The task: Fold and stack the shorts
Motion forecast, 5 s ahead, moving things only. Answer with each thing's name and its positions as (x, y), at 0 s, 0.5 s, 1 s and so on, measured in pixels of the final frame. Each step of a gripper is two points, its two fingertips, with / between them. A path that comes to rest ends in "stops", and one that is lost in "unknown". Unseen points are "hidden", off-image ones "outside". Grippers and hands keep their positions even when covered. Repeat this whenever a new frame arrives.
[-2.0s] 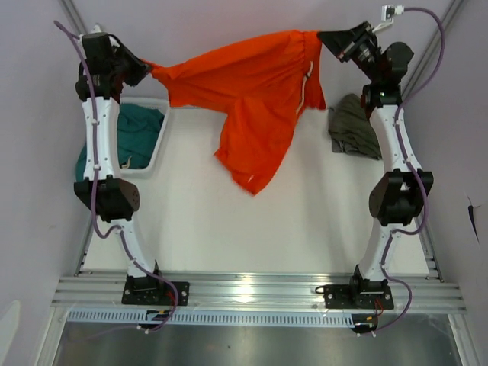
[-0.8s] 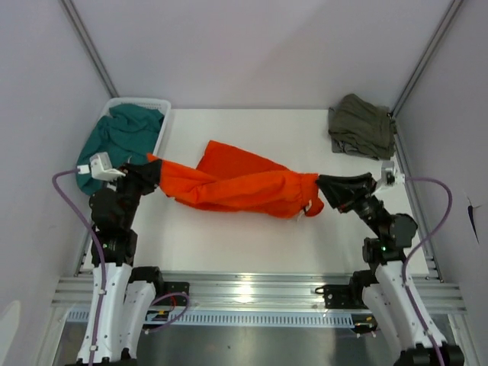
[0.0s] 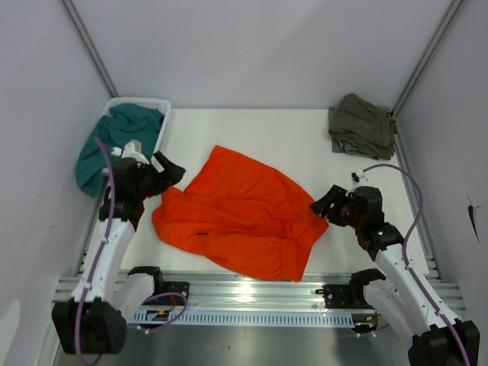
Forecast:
orange shorts: (242, 217) (242, 217) (242, 217) (243, 215) (244, 206) (236, 199) (233, 195) (233, 194) (233, 194) (236, 195) (241, 194)
robot's left gripper: (165, 180)/(183, 169) (191, 172)/(209, 163) (245, 188)/(264, 190) (252, 203)/(271, 206) (255, 209)/(272, 212) (270, 187)/(286, 192) (282, 176)/(297, 182) (289, 189)/(289, 189) (303, 204)/(303, 204) (307, 232)/(310, 238) (277, 200)/(290, 213)
robot's right gripper: (311, 205)/(323, 210) (320, 218)/(334, 231) (315, 220)/(323, 234) (321, 217)/(322, 220) (323, 191)/(323, 191) (313, 164)/(313, 164) (305, 159)/(305, 159) (304, 156)/(304, 156) (300, 151)/(300, 151) (299, 148)/(299, 148) (302, 146)/(302, 146)

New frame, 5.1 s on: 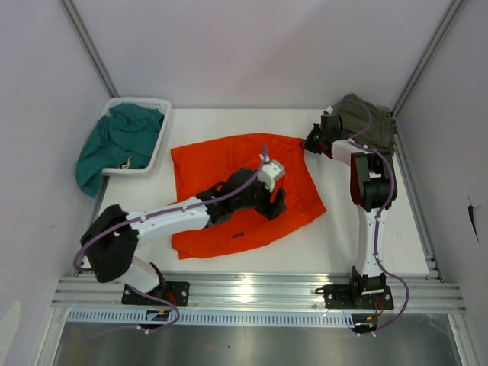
orange shorts: (241, 194) (247, 187) stops
robot's left gripper: (273, 195)/(287, 208) (221, 177)/(241, 179) (190, 148)/(209, 144) (185, 154)/(201, 150) (187, 150)/(200, 147) (194, 150)/(199, 149) (190, 140)/(190, 140) (182, 135)/(193, 131) (183, 134)/(195, 130) (195, 137)/(196, 136) (192, 127)/(192, 127)
robot's right gripper: (303, 146)/(303, 146) (317, 144)/(323, 148) (308, 139)/(321, 145) (304, 176)/(311, 178) (313, 202)/(323, 204) (314, 219)/(318, 220) (316, 226)/(319, 227) (316, 226)/(320, 227) (319, 227)/(322, 228) (319, 227)/(322, 228) (322, 233)/(322, 233)

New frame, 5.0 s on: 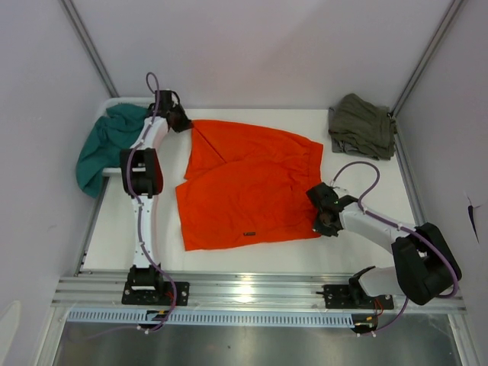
robot's left gripper: (192, 127)/(192, 127) (186, 119)/(197, 111) (184, 123)/(198, 114) (182, 177)/(201, 169) (181, 216)/(201, 208) (180, 224)/(200, 213) (182, 229)/(200, 217) (185, 242)/(204, 231) (182, 244)/(201, 233) (189, 246)/(200, 240) (196, 244)/(196, 244)
robot's right gripper: (322, 233)/(322, 233) (322, 234)/(325, 234) (311, 219)/(322, 222) (318, 209)/(332, 214) (321, 222)/(335, 230) (321, 219)/(333, 228) (331, 219)/(331, 219) stops

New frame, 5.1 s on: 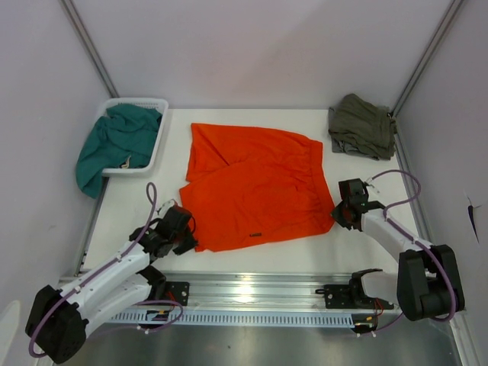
orange shorts: (253, 187) (260, 185) (260, 176) (261, 162) (258, 171) (262, 176) (261, 176) (261, 176) (261, 175) (260, 168) (255, 156)
robot's left gripper: (196, 243)/(196, 243) (197, 234)/(197, 234) (192, 210)/(192, 210) (178, 176)/(178, 176) (178, 144)/(178, 144) (198, 218)/(218, 211) (191, 235)/(212, 227) (195, 231)/(212, 225) (207, 226)/(207, 226) (201, 193)/(201, 193) (185, 156)/(185, 156)
robot's right gripper: (336, 218)/(336, 218) (344, 212)/(344, 212) (344, 202)/(344, 202) (342, 180)/(342, 180) (337, 159)/(337, 159) (336, 179)/(336, 179) (334, 185)/(334, 185) (332, 184)/(332, 184) (332, 183)/(332, 183) (334, 184)/(334, 184) (335, 152)/(335, 152)

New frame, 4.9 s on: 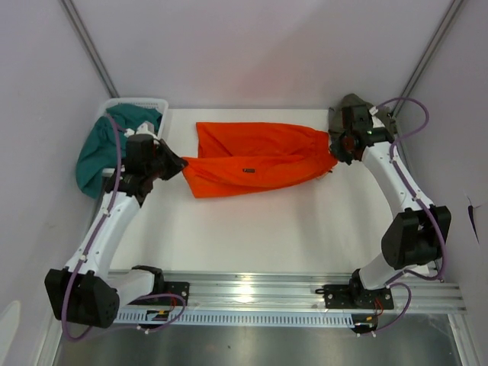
robot's left gripper: (186, 163)/(186, 163) (185, 130)/(185, 130) (184, 117)/(184, 117) (191, 119)/(191, 119) (188, 121)/(188, 121) (183, 138)/(183, 138) (181, 137)/(181, 137) (186, 126)/(186, 126) (193, 126)/(193, 126) (191, 126)/(197, 118) (188, 119)/(205, 105)
robot's right gripper: (335, 155)/(335, 155) (331, 146)/(331, 146) (327, 133)/(327, 133) (325, 136)/(325, 136) (328, 142)/(328, 142) (333, 165)/(333, 165) (334, 170)/(334, 170) (331, 163)/(331, 163) (328, 158)/(328, 158) (325, 148)/(331, 158) (332, 144)/(345, 161)

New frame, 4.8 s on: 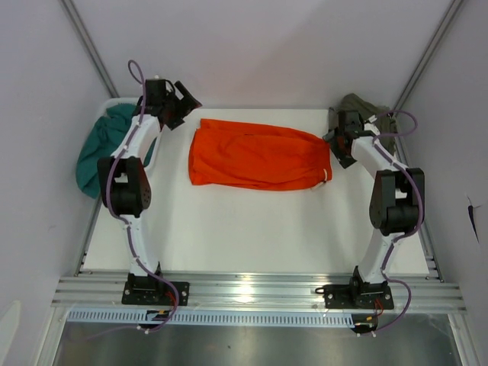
orange shorts: (257, 156) (257, 156) (257, 156) (256, 156) (250, 162) (236, 187) (234, 188) (233, 189) (232, 190) (230, 196) (225, 206)
robot's left gripper: (185, 121)/(201, 106) (220, 136)/(239, 126) (228, 139)/(245, 131) (229, 145)/(247, 137) (221, 152)/(239, 145) (213, 146)/(233, 140) (212, 147)/(234, 141) (213, 141)/(236, 136) (216, 139)/(235, 134) (216, 146)/(234, 141) (219, 142)/(234, 138)
robot's right gripper: (329, 144)/(342, 161) (328, 140)/(328, 140) (311, 145)/(311, 145) (316, 148)/(316, 148) (299, 169)/(299, 169) (276, 200)/(283, 204) (278, 200)/(288, 201) (275, 220)/(285, 220) (275, 227)/(275, 227) (265, 237)/(265, 237) (253, 254)/(253, 254)

